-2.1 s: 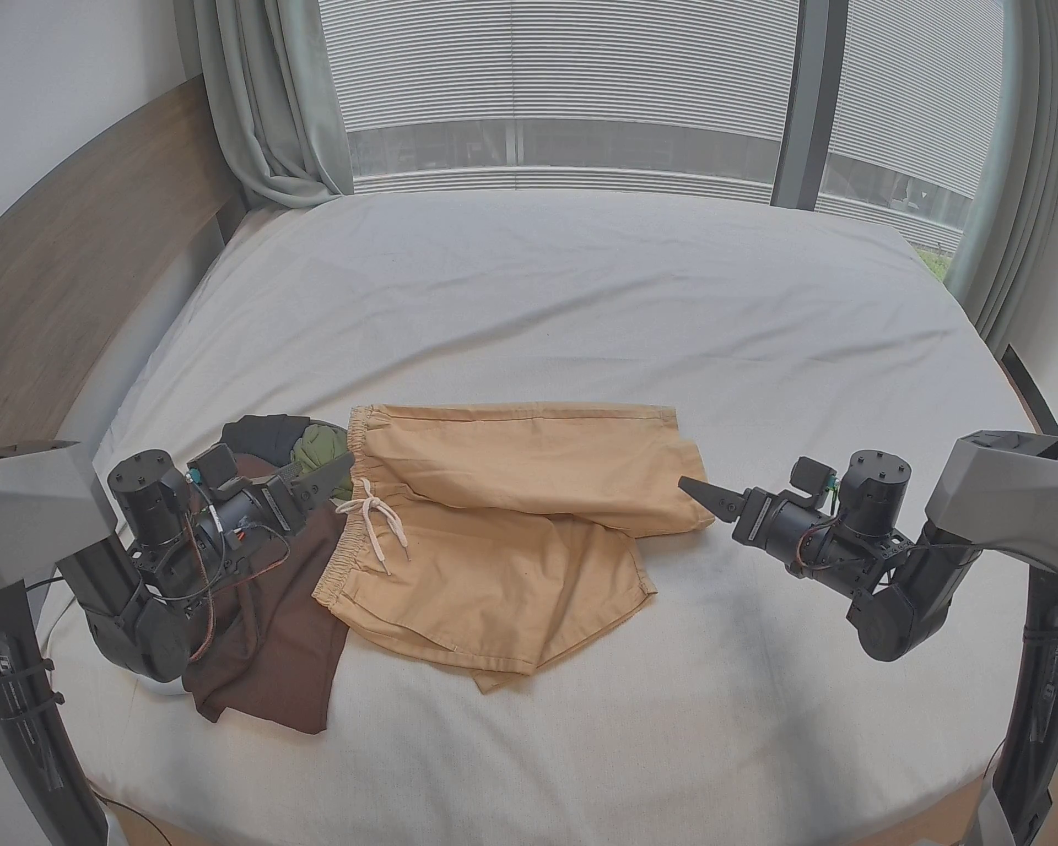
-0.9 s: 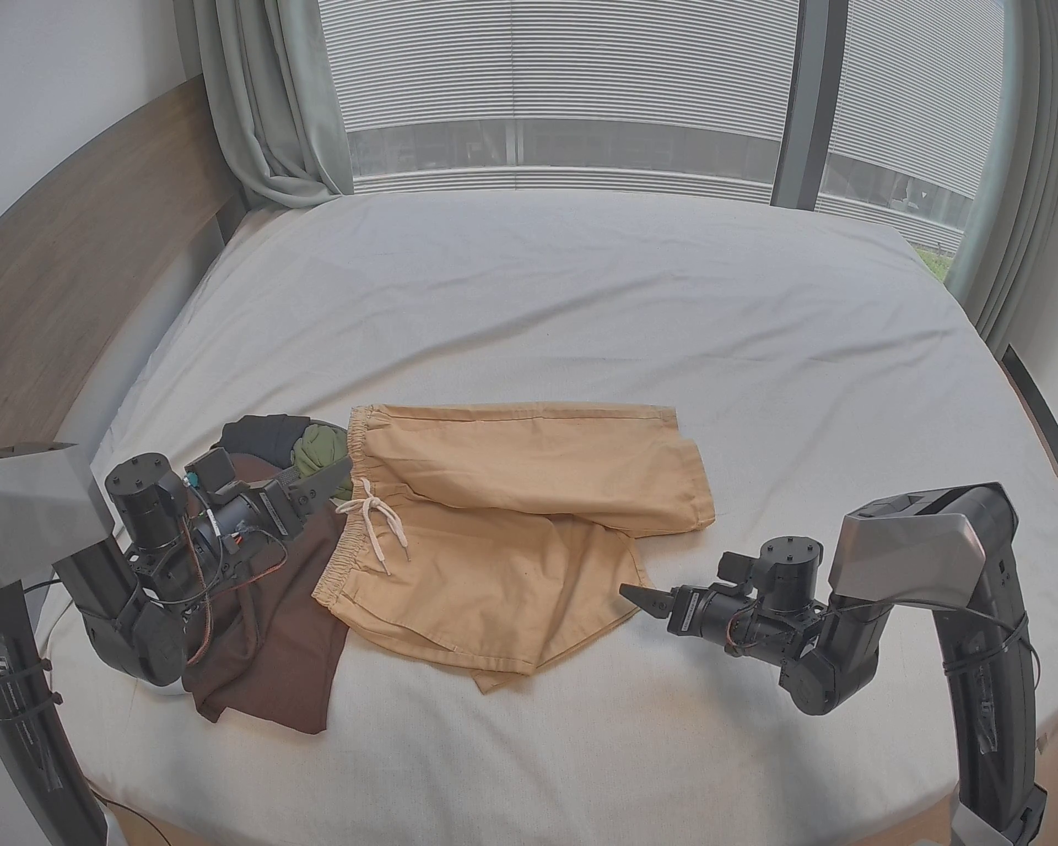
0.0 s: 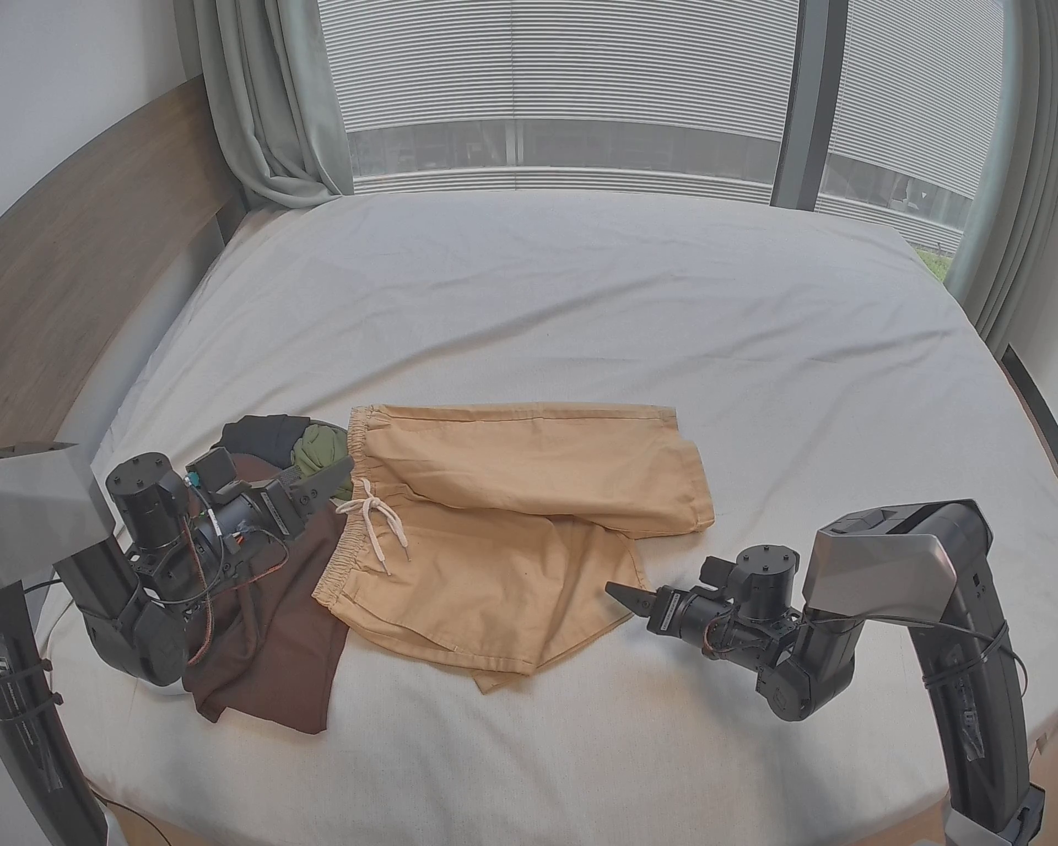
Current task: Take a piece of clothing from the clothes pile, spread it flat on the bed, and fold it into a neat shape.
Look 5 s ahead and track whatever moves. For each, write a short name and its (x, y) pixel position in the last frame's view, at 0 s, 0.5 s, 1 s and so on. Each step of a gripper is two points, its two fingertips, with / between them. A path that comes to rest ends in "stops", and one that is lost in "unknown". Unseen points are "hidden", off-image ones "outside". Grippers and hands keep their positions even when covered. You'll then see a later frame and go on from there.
tan drawstring shorts: (503, 529) (503, 529) (509, 534) (513, 536) (514, 537) (514, 537) (514, 537) (515, 537) (517, 537) stops
robot's right gripper: (610, 585)/(655, 593) (637, 588)/(640, 589) (678, 559)/(680, 560) (711, 530)/(713, 531) (705, 535)/(716, 540) (631, 579)/(680, 592) (608, 591)/(656, 605) (625, 592)/(658, 604) (645, 595)/(647, 595) (696, 576)/(698, 577) (709, 569)/(710, 570)

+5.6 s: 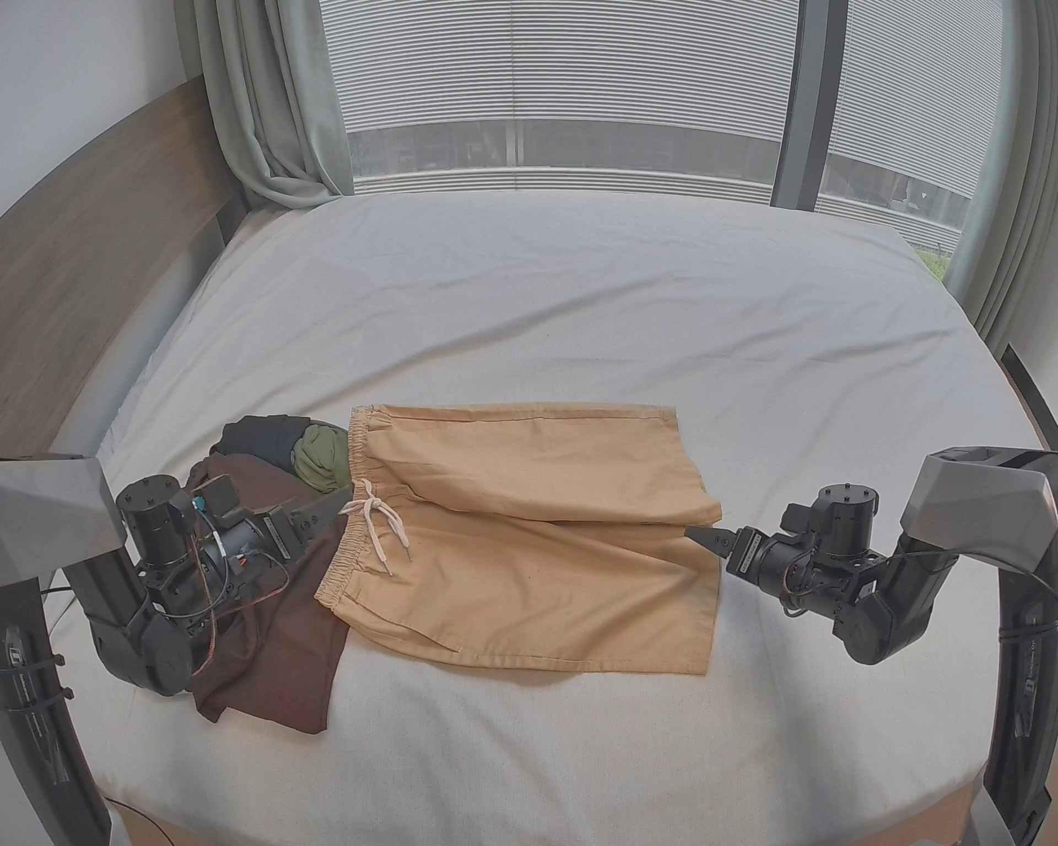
robot's left gripper: (297, 499)/(346, 490) (307, 555)/(355, 543) (303, 581)/(351, 566) (312, 595)/(361, 581) (328, 594)/(357, 586) (341, 591)/(344, 590) (341, 590)/(344, 589) (341, 588)/(344, 587) (341, 587)/(344, 587) (341, 589)/(344, 589) (346, 629)/(349, 628)
robot's right gripper: (690, 529)/(734, 553) (692, 519)/(736, 543) (691, 518)/(736, 542) (691, 517)/(736, 541) (691, 517)/(736, 541) (691, 522)/(735, 545) (684, 607)/(737, 615) (661, 648)/(716, 650) (675, 659)/(697, 660) (689, 662)/(692, 662) (715, 681)/(718, 681)

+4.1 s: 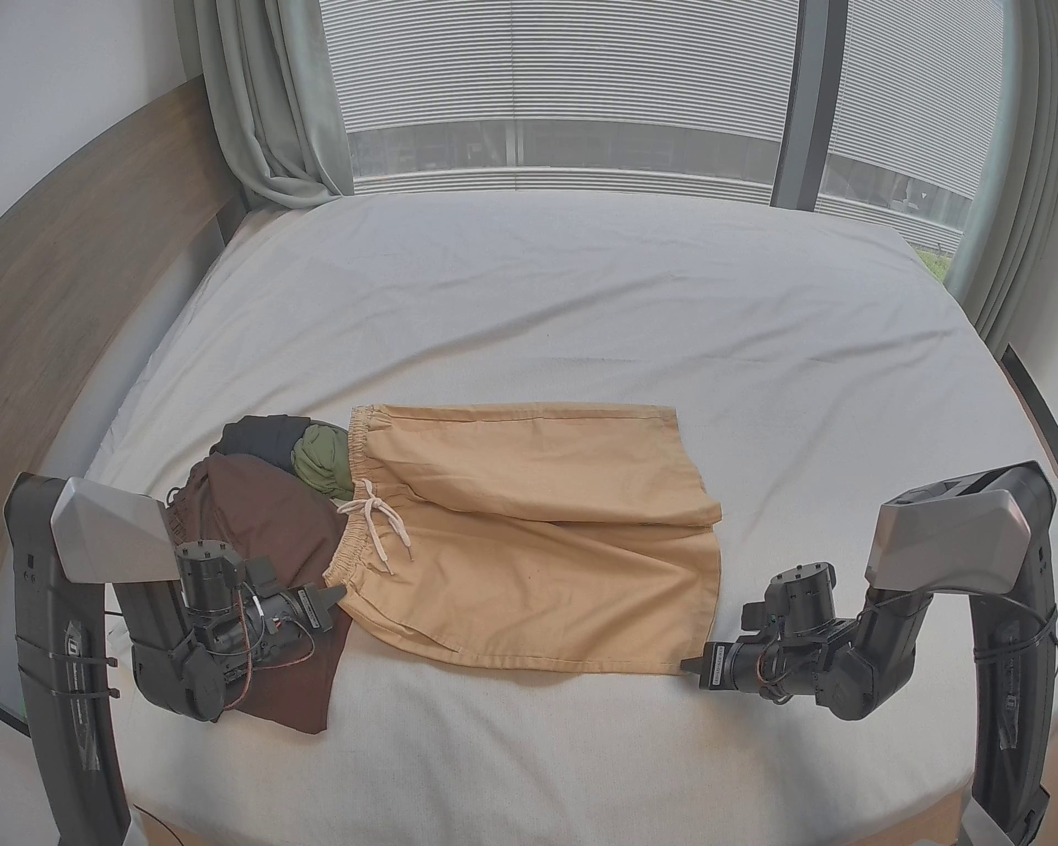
tan drawstring shorts: (529, 539) (531, 542) (537, 559) (540, 575) (543, 592) (541, 593) (537, 584) (533, 572) (532, 555) (536, 536) (542, 521)
robot's left gripper: (341, 588)/(344, 587) (341, 593)/(344, 592) (344, 636)/(347, 636) (332, 675)/(336, 676) (327, 702)/(331, 702) (323, 708)/(327, 709) (333, 669)/(336, 669) (338, 624)/(341, 624) (339, 612)/(342, 611) (336, 589)/(339, 588) (335, 571)/(339, 570)
robot's right gripper: (683, 660)/(690, 660) (691, 660)/(695, 661) (720, 685)/(724, 684) (734, 711)/(738, 710) (743, 731)/(747, 730) (747, 717)/(750, 716) (749, 683)/(752, 682) (748, 621)/(751, 621) (750, 578)/(753, 578) (753, 525)/(756, 526) (751, 474)/(754, 475)

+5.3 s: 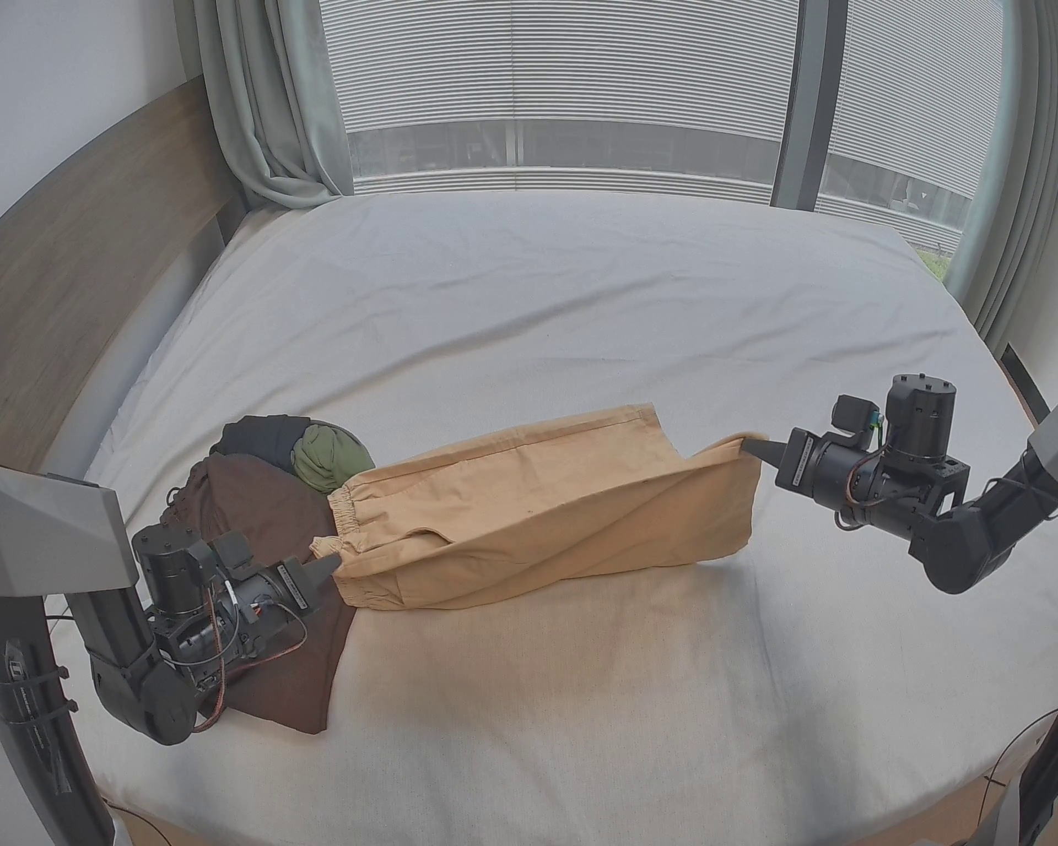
tan drawstring shorts: (547, 514) (549, 506) (549, 497) (544, 497) (539, 501) (530, 505) (521, 504) stops
robot's left gripper: (333, 558)/(336, 557) (325, 537)/(328, 535) (321, 521)/(324, 519) (322, 505)/(325, 503) (321, 504)/(324, 502) (321, 506)/(323, 504) (294, 505)/(333, 469) (294, 498)/(334, 461) (314, 499)/(358, 464) (319, 507)/(367, 476) (320, 511)/(368, 480)
robot's right gripper: (748, 441)/(751, 443) (734, 394)/(737, 395) (717, 370)/(720, 371) (706, 368)/(710, 369) (697, 369)/(700, 371) (690, 380)/(693, 381) (671, 363)/(718, 387) (679, 399)/(729, 425) (701, 450)/(750, 474) (697, 488)/(744, 514) (681, 507)/(727, 532)

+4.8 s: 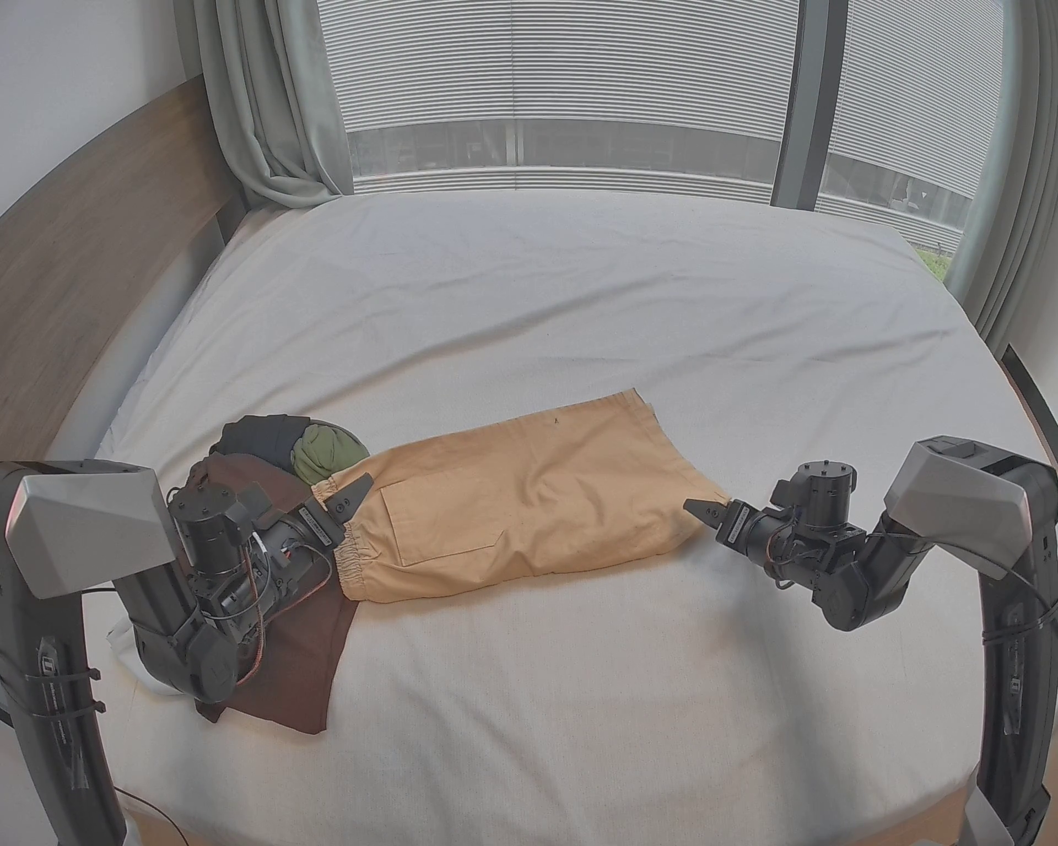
tan drawstring shorts: (517, 499) (517, 499) (517, 499) (518, 502) (525, 513) (551, 533) (576, 554) (590, 569) (597, 578) stops
robot's left gripper: (320, 509)/(368, 478) (320, 512)/(368, 481) (320, 514)/(368, 483) (319, 514)/(367, 483) (318, 515)/(366, 484) (318, 517)/(366, 486) (320, 521)/(368, 490) (328, 534)/(376, 505) (340, 546)/(389, 518) (347, 550)/(397, 529) (356, 565)/(406, 547)
robot's right gripper: (689, 501)/(736, 526) (667, 501)/(714, 525) (653, 494)/(695, 523) (673, 516)/(676, 518) (685, 533)/(687, 535) (714, 562)/(717, 564) (738, 595)/(741, 596) (759, 622)/(762, 624) (743, 619)/(778, 634) (744, 626)/(795, 643) (731, 627)/(784, 636)

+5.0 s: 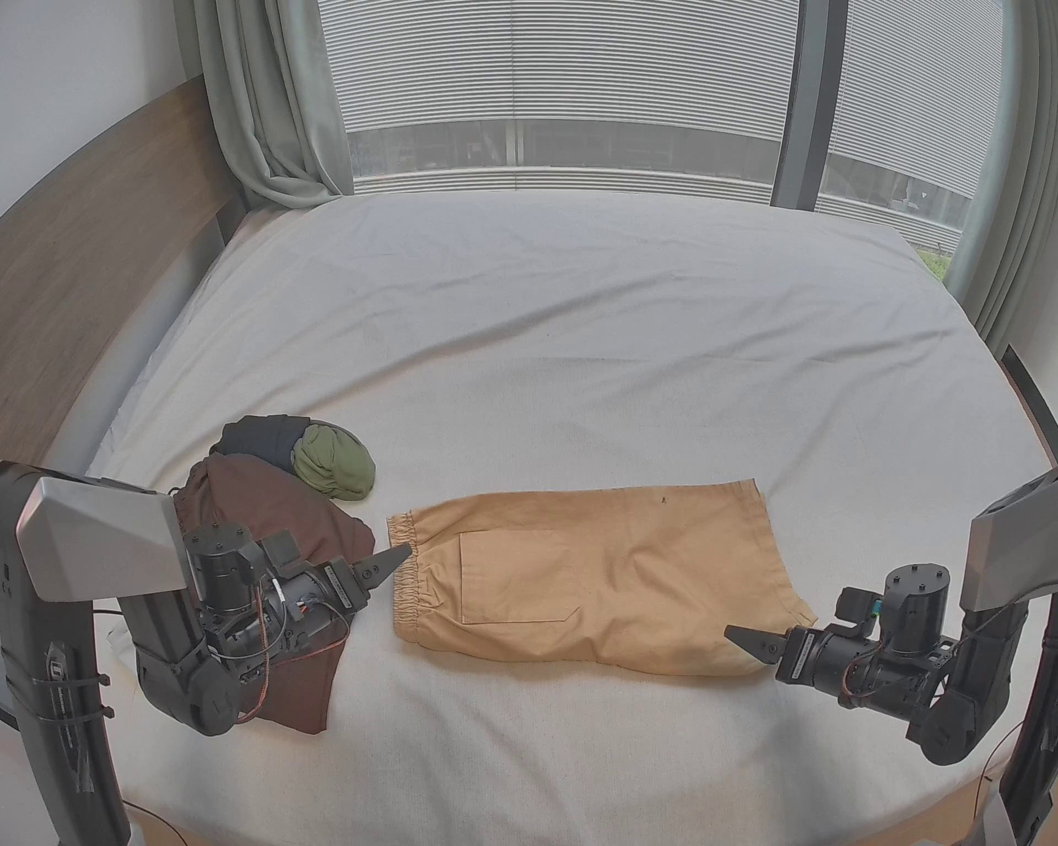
tan drawstring shorts: (598, 580) (598, 580) (598, 580) (598, 580) (598, 580) (596, 579) (588, 576) (566, 574) (549, 573) stops
robot's left gripper: (356, 565)/(406, 547) (373, 580)/(424, 565) (383, 606)/(433, 591) (402, 607)/(450, 594) (416, 600)/(461, 583) (430, 595)/(438, 592) (417, 572)/(422, 570) (388, 561)/(394, 558) (372, 552)/(378, 549) (361, 551)/(366, 548) (361, 556)/(367, 553)
robot's right gripper: (731, 627)/(784, 636) (695, 563)/(746, 568) (709, 546)/(756, 554) (706, 548)/(753, 556) (705, 550)/(752, 557) (704, 552)/(751, 559) (702, 558)/(750, 565) (695, 577)/(744, 583) (695, 609)/(745, 614) (697, 636)/(747, 641) (697, 632)/(747, 638)

